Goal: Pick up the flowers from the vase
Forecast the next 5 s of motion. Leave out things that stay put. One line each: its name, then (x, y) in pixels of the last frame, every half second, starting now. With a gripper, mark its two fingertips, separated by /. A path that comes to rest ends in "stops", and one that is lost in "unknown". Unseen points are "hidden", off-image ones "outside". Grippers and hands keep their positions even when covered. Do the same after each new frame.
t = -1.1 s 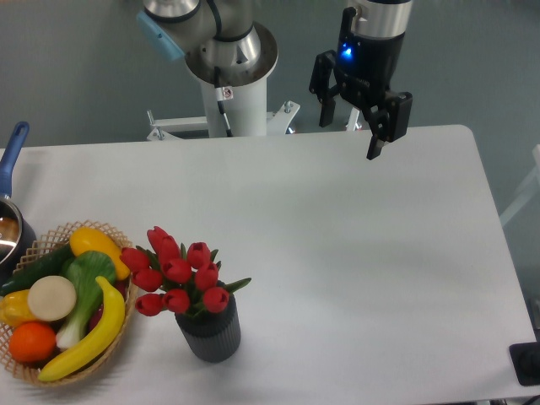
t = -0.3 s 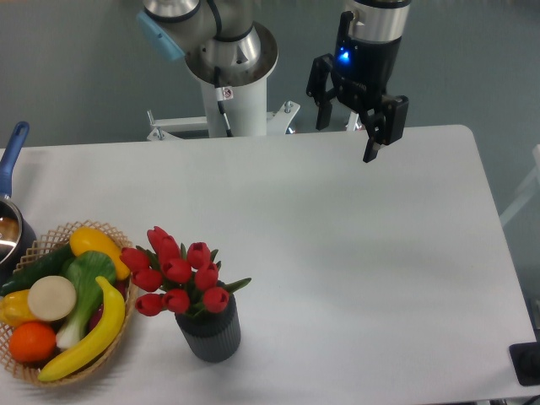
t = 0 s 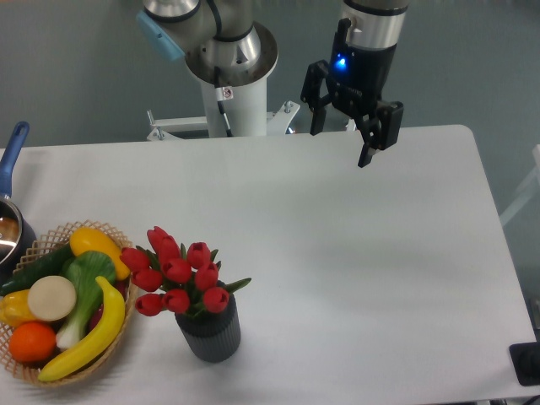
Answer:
gripper: (358, 162)/(314, 132) (345, 181)/(297, 155) (339, 189)/(290, 165) (319, 201)/(274, 176) (287, 228)/(245, 199) (261, 244)/(221, 210) (251, 270)/(212, 234) (245, 282)/(207, 243) (241, 289)/(204, 250) (227, 304)/(194, 263) (216, 305)/(184, 264)

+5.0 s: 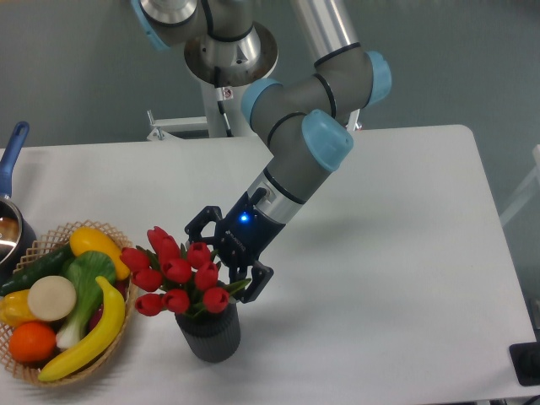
red tulip bouquet: (183, 283) (183, 283) (183, 283) (182, 283) (179, 283) (179, 283) (184, 275) (188, 262) (187, 248) (185, 227) (194, 205)
gripper: (216, 305)/(184, 264) (211, 310)/(180, 268) (207, 311)/(176, 268) (204, 311)/(176, 272) (197, 307)/(179, 283) (196, 306)/(180, 286) (200, 301)/(183, 280) (205, 291)/(186, 269) (199, 281)/(176, 258) (188, 263)/(165, 239) (193, 242)/(167, 216)

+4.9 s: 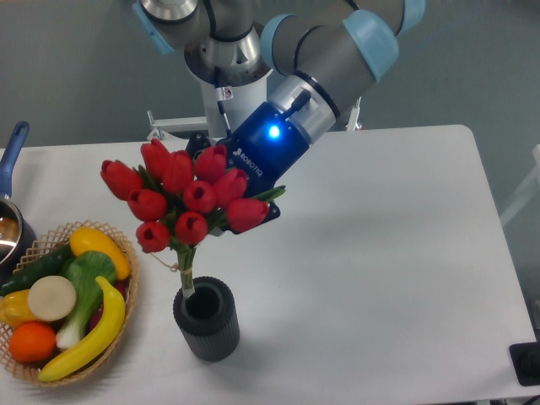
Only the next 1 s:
red tulip bouquet: (190, 208) (230, 187) (258, 180)
gripper: (191, 243)/(166, 218) (234, 228)/(206, 203) (264, 225)/(234, 201)

